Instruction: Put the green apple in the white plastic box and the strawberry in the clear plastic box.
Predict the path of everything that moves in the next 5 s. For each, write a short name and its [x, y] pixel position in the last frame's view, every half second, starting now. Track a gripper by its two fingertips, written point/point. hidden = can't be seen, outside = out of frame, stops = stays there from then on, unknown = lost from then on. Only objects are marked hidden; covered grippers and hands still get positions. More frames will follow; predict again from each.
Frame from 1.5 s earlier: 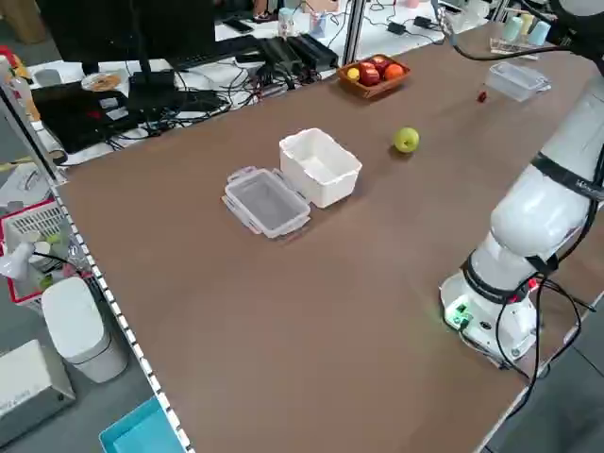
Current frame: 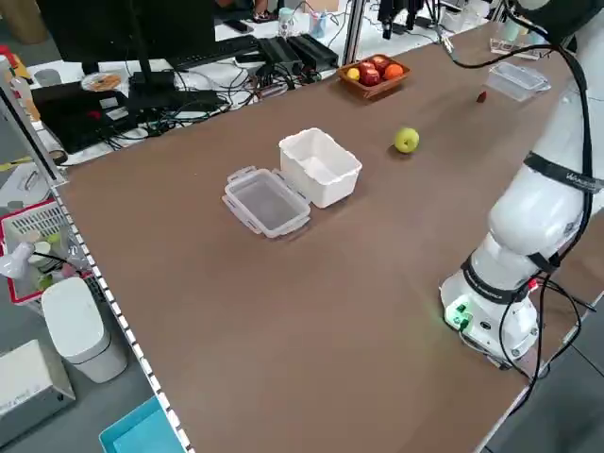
green apple: [406, 140] [406, 140] [406, 140] [406, 140] [405, 140] [405, 140] [393, 130] [363, 105] [336, 102] [316, 130] [318, 149]
left gripper: [387, 39]/[410, 29] [393, 74]/[412, 64] [400, 109]/[415, 98] [404, 132]/[416, 121] [404, 138]/[414, 127] [404, 143]/[411, 133] [392, 137]/[397, 126] [361, 113]/[366, 101] [335, 110]/[339, 97] [315, 139]/[319, 126] [310, 134]/[316, 120]
right gripper: outside outside outside [478, 90]/[491, 86] [478, 94]/[491, 90] [478, 98]/[491, 93] [479, 101]/[490, 96] [480, 102]/[487, 97] [484, 90]/[489, 86] [491, 61]/[496, 57] [500, 63]/[505, 60]

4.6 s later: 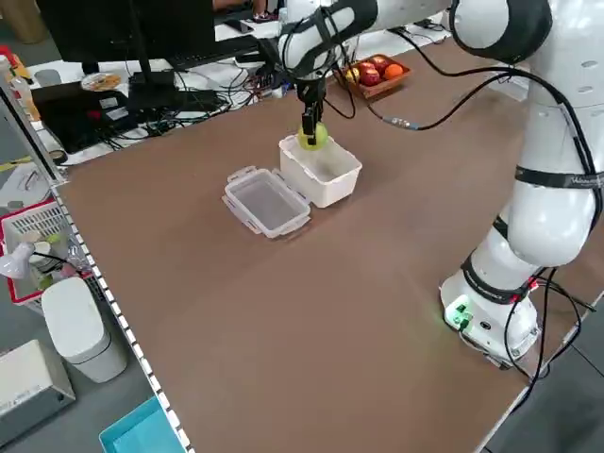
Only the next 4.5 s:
green apple: [312, 136] [320, 152] [327, 168] stops
left gripper: [311, 144]/[315, 131] [310, 132]/[317, 117] [309, 119]/[318, 103] [317, 80]/[330, 66] outside outside outside outside outside outside
right gripper: [493, 55]/[497, 51] [502, 66]/[507, 62] [512, 76]/[517, 73] [510, 76]/[518, 71] outside outside outside outside outside outside

